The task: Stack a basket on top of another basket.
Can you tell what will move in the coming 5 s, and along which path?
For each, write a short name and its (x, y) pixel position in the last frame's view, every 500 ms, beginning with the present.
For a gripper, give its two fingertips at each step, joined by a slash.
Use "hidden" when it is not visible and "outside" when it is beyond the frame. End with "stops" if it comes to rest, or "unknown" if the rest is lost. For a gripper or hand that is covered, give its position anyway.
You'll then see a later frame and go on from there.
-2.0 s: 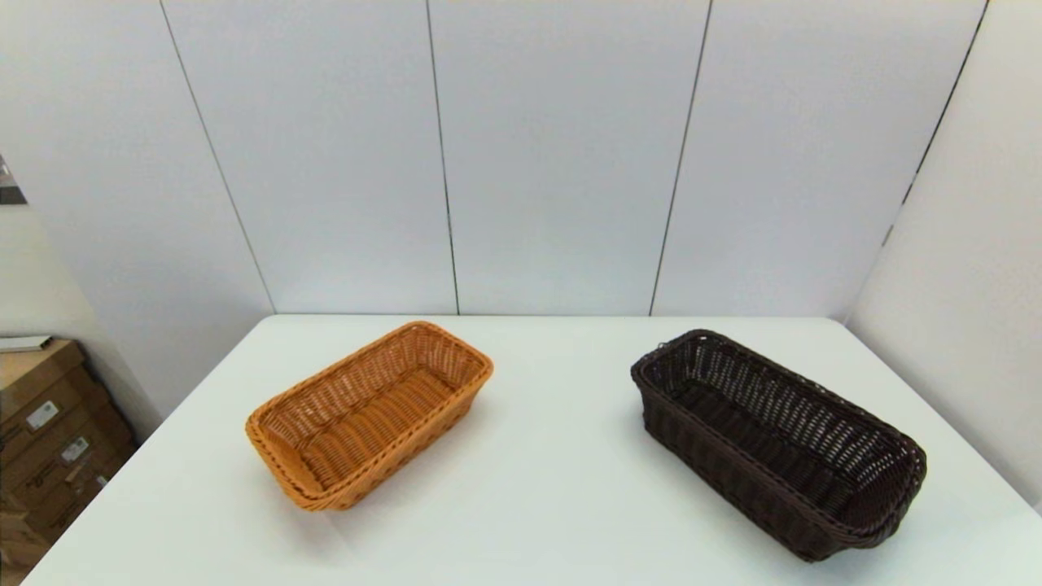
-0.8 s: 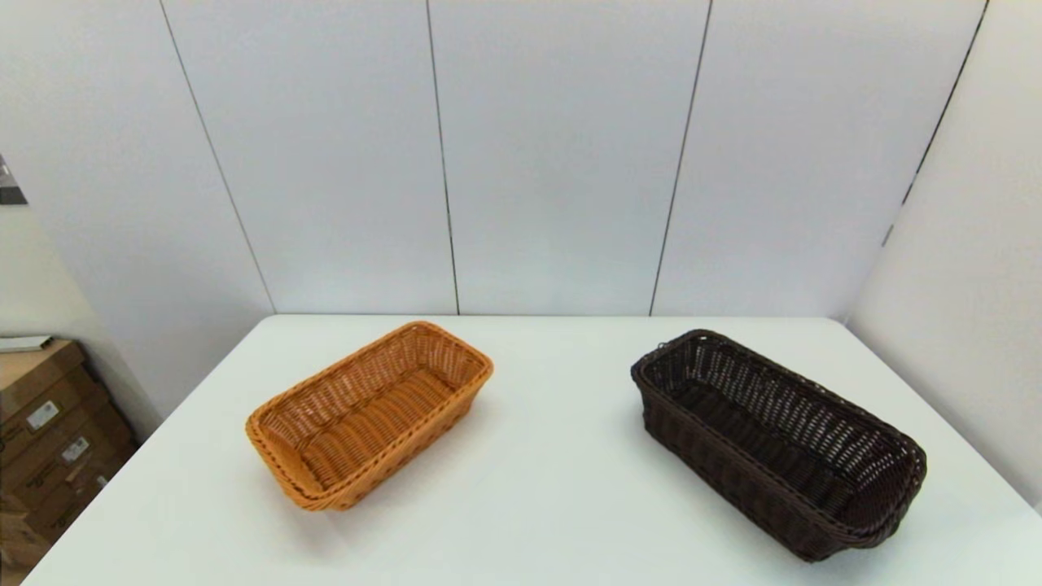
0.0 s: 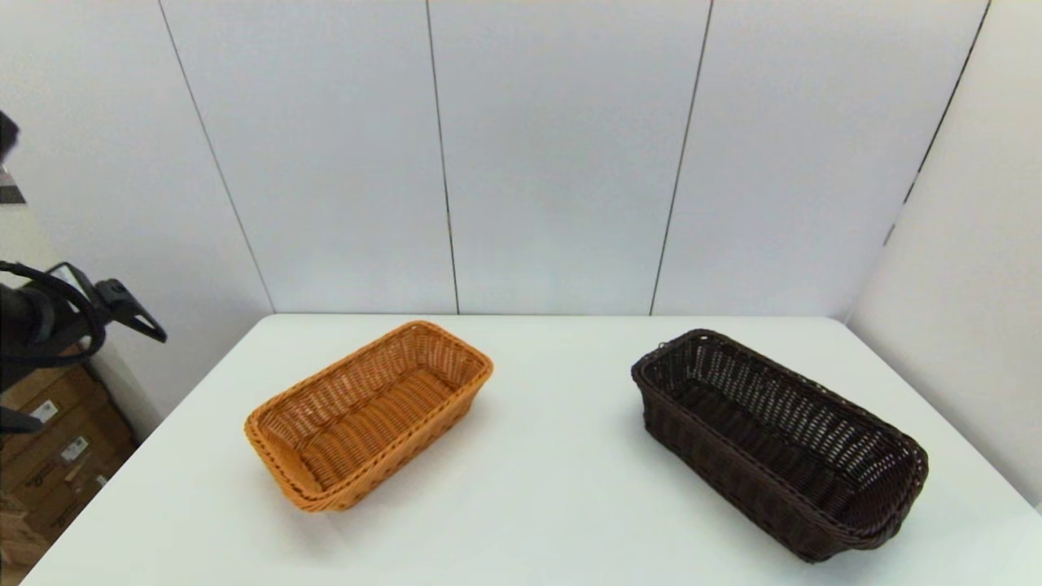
orange wicker basket: (371, 415) (371, 415) (371, 415) (371, 415) (372, 415) (374, 415) (373, 400) (372, 366) (377, 340) (426, 364) (470, 407)
robot's left gripper: (42, 420)/(160, 337) (155, 493)/(256, 413) (193, 512)/(288, 442) (240, 511)/(319, 452) (253, 519)/(329, 464) (274, 505)/(311, 479) (293, 477)/(303, 469) (279, 416)/(288, 407) (256, 383)/(267, 375) (308, 397)/(317, 393) (368, 417)/(376, 415)

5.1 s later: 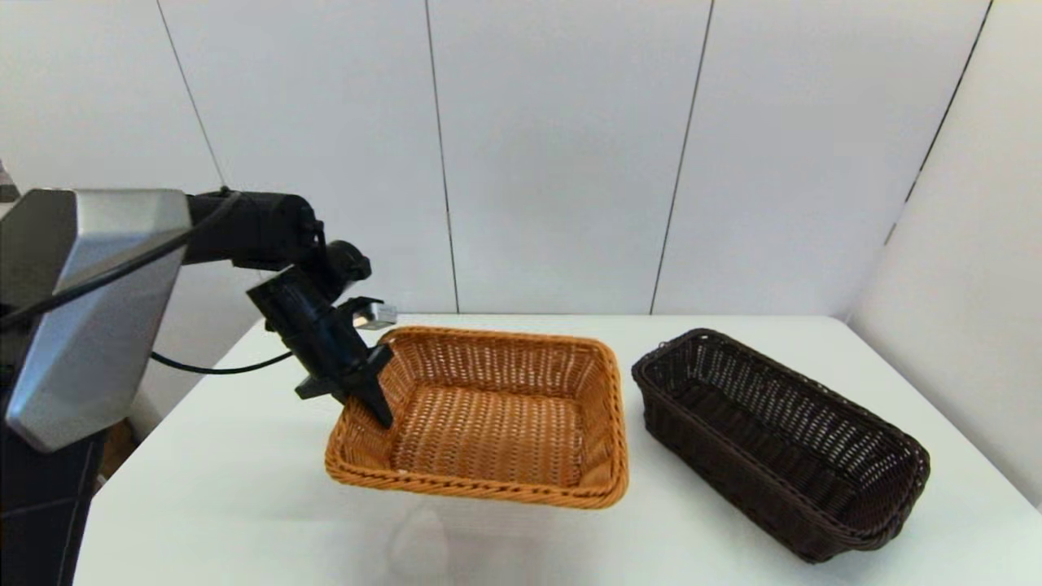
orange wicker basket: (482, 418) (508, 437) (509, 422) stops
robot's left gripper: (380, 424)/(388, 422) (410, 440)/(419, 439) (411, 438)/(419, 436) (417, 440)/(425, 438) (406, 443)/(433, 436) (373, 412)/(421, 394) (213, 314)/(278, 271) outside outside outside outside

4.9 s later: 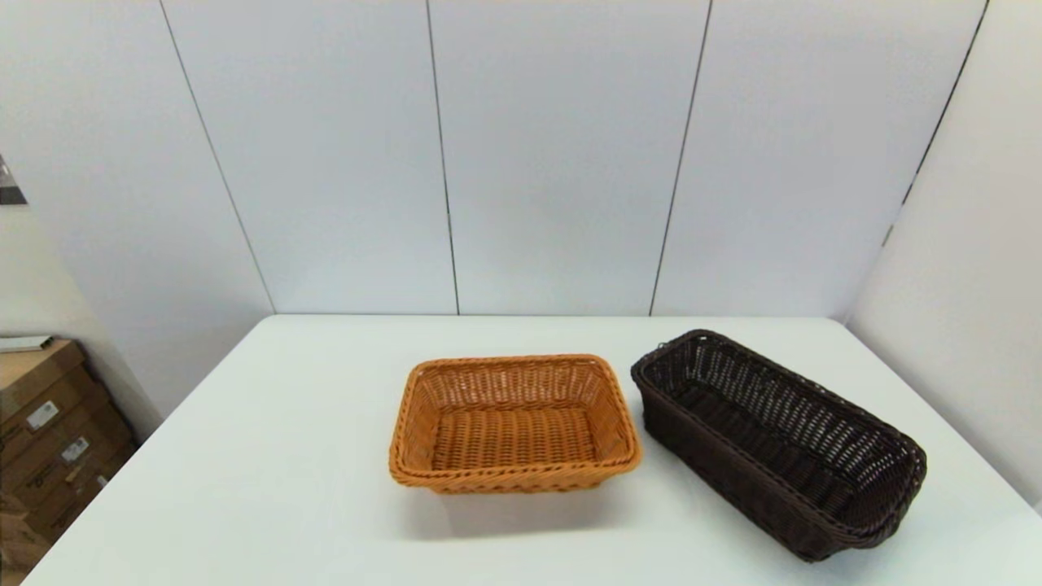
robot's right gripper: outside outside outside outside outside outside outside (968, 406)/outside (868, 454)/(978, 530) (835, 473)/(929, 545) (807, 476)/(889, 545)

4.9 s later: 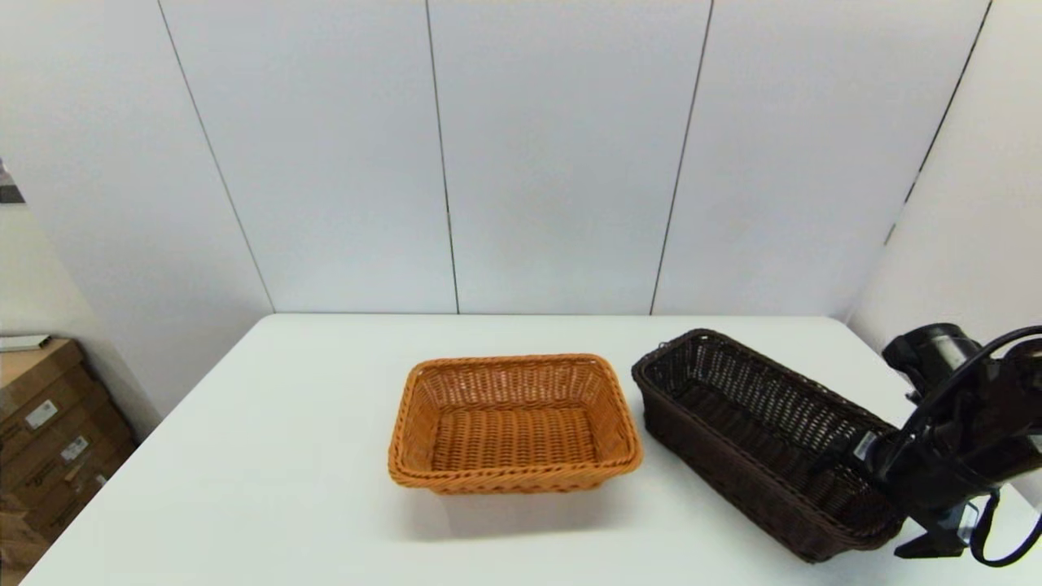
dark brown wicker basket: (778, 443) (778, 443) (778, 443) (775, 438) (822, 365) (830, 329) (688, 297) (545, 329) (491, 365) (492, 371) (503, 367)
robot's right gripper: (808, 473)/(890, 543) (823, 475)/(903, 545) (845, 495)/(878, 524) (857, 489)/(867, 498) (915, 416)/(926, 426) (942, 358)/(954, 366) (810, 289)/(820, 293) (658, 312)/(667, 314) (592, 336)/(601, 337) (587, 357)/(595, 358) (593, 353)/(601, 354)

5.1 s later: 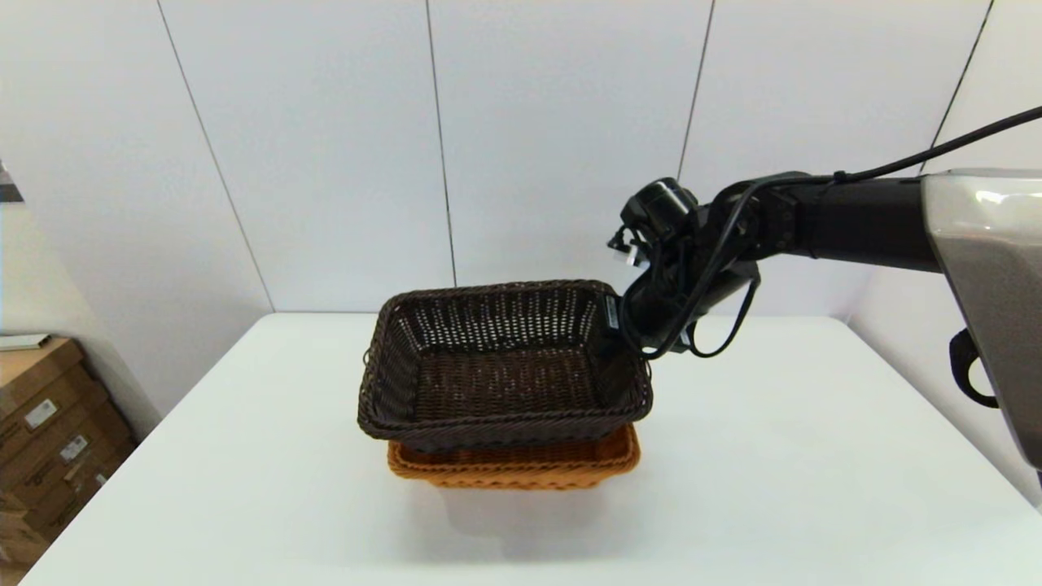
dark brown wicker basket: (506, 366) (509, 365) (509, 373) (510, 380) (516, 381) (515, 381) (513, 382) (511, 385) (512, 389) (521, 387) (523, 386)
robot's right gripper: (597, 350)/(606, 352) (599, 353)/(607, 355) (596, 365)/(604, 367) (599, 370)/(607, 373) (603, 373)/(611, 375) (602, 371)/(610, 374) (599, 372)/(608, 374) (600, 372)/(609, 375) (586, 364)/(628, 378) (654, 315)/(707, 341) (740, 205)/(802, 248)

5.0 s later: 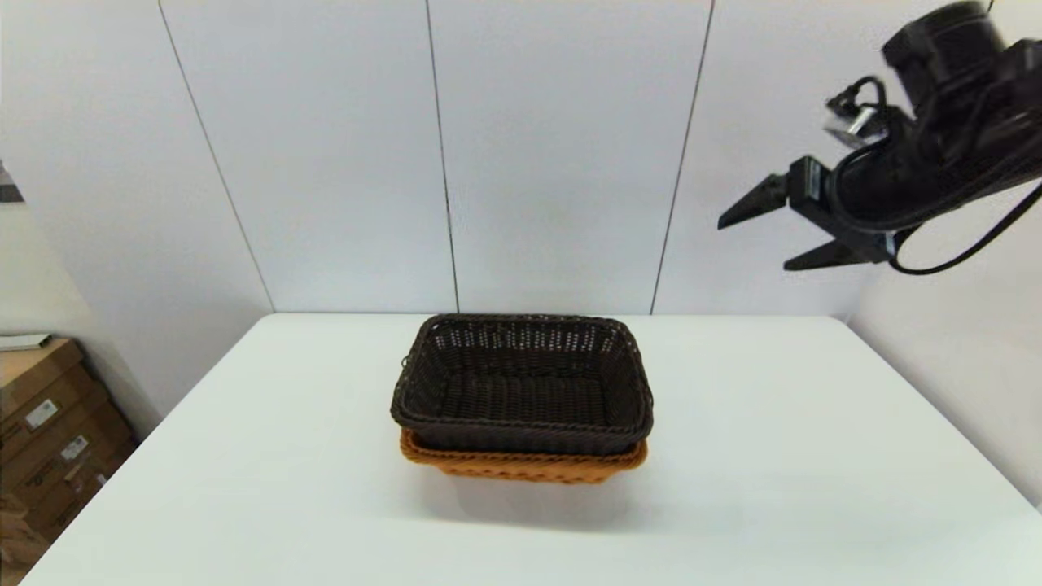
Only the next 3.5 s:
robot's right gripper: (740, 205)/(802, 248) (1005, 132)/outside outside outside outside outside stops

